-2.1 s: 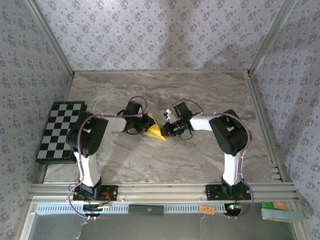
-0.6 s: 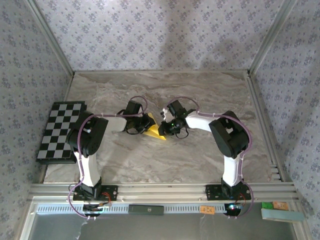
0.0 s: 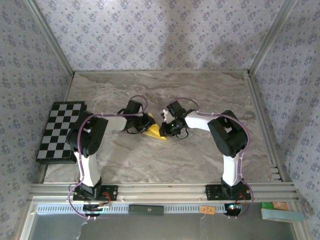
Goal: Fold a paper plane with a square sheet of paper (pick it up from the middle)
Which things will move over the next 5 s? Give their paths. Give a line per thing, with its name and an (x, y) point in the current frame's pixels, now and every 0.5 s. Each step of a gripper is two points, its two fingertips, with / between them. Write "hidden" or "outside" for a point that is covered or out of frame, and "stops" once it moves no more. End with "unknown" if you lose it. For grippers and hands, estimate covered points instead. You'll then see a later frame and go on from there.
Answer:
robot's left gripper: (154, 125)/(155, 124) (152, 118)/(154, 116) (155, 126)/(156, 126) stops
robot's right gripper: (161, 135)/(162, 135) (161, 135)/(162, 135) (162, 135)/(162, 135) (162, 135)/(162, 135) (161, 129)/(162, 129) (160, 135)/(161, 135) (162, 136)/(163, 136) (163, 136)/(164, 136) (167, 138)/(168, 138) (160, 133)/(161, 132) (160, 133)/(161, 133)

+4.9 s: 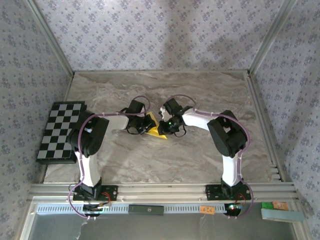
robot's left gripper: (155, 128)/(155, 127) (155, 128)/(155, 127) (155, 124)/(156, 123) (158, 128)/(158, 128) (157, 130)/(158, 129) (157, 129)/(157, 129) (157, 129)/(157, 129) (156, 128)/(157, 127) (152, 125)/(153, 124) (143, 119)/(144, 118) (137, 108)/(139, 107)

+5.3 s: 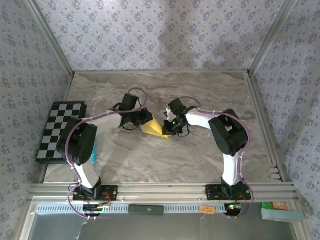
robot's left gripper: (152, 119)/(152, 119) (156, 127)/(157, 126) (150, 123)/(151, 122) (147, 119)/(148, 119) stops
robot's right gripper: (165, 135)/(165, 135) (165, 135)/(165, 135) (165, 135)/(165, 135) (164, 132)/(164, 132) (155, 126)/(155, 126) (156, 128)/(156, 128) (160, 130)/(160, 130) (165, 133)/(165, 133) (164, 131)/(164, 131) (158, 131)/(158, 131) (162, 133)/(162, 133)

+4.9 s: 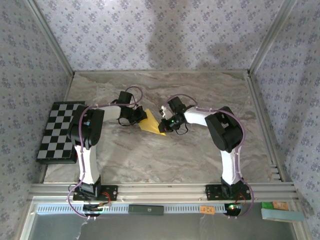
yellow folded paper: (149, 122) (149, 122) (149, 122) (149, 120) (149, 112) (149, 105) (148, 101) (147, 98) (147, 95) (146, 95) (137, 99)
robot's left gripper: (146, 119)/(146, 119) (146, 118)/(148, 117) (129, 106)/(136, 101) (117, 126)/(126, 115) (119, 124)/(129, 113) (131, 118)/(138, 109) (146, 106)/(150, 101) (149, 102)/(151, 99) (150, 99)/(151, 98) (150, 103)/(150, 103) (139, 104)/(139, 103)
robot's right gripper: (160, 132)/(160, 132) (166, 134)/(167, 134) (156, 116)/(160, 117) (151, 116)/(155, 117) (150, 117)/(150, 117) (151, 100)/(151, 100) (151, 93)/(151, 93) (150, 91)/(150, 91) (151, 89)/(151, 89) (160, 90)/(162, 93) (179, 92)/(185, 95)

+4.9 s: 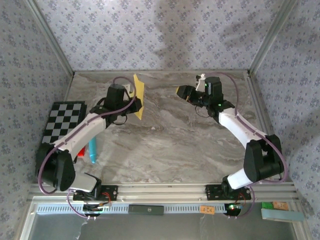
yellow folded paper: (138, 97) (133, 109) (135, 112) (141, 114) (145, 114) (149, 114) (149, 115) (149, 117) (160, 125) stops
robot's left gripper: (140, 103)/(141, 103) (138, 114)/(139, 114) (139, 119)/(141, 120) (144, 121)/(149, 122) (146, 116)/(155, 114) (143, 121)/(147, 119) (142, 120)/(143, 119) (143, 122)/(143, 122) (154, 131)/(154, 131) (156, 128)/(156, 128) (154, 130)/(154, 130)
robot's right gripper: (177, 90)/(182, 94) (184, 97)/(192, 99) (187, 99)/(196, 102) (187, 99)/(195, 103) (182, 104)/(190, 107) (160, 115)/(168, 118) (159, 116)/(166, 119) (159, 116)/(165, 120) (167, 121)/(173, 125) (168, 123)/(174, 127) (169, 124)/(174, 129)

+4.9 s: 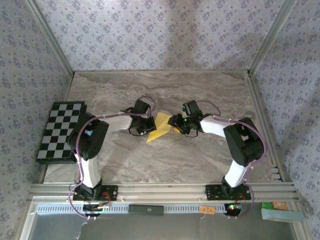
yellow folded paper: (160, 127) (160, 127) (160, 127) (160, 127) (160, 127) (159, 126) (161, 124) (165, 121) (167, 119) (167, 121) (169, 124)
robot's left gripper: (154, 130)/(155, 130) (154, 130)/(154, 130) (154, 130)/(154, 130) (154, 130)/(154, 130) (154, 130)/(154, 130) (153, 130)/(154, 129) (151, 123)/(156, 120) (154, 129)/(162, 133) (159, 127)/(164, 133) (161, 129)/(163, 132) (162, 132)/(163, 133)
robot's right gripper: (169, 124)/(174, 128) (165, 127)/(170, 131) (166, 129)/(170, 132) (162, 127)/(165, 130) (164, 128)/(167, 131) (164, 129)/(166, 131) (166, 124)/(166, 124) (171, 122)/(171, 123) (172, 122)/(172, 123) (172, 123)/(172, 123) (171, 123)/(175, 129)

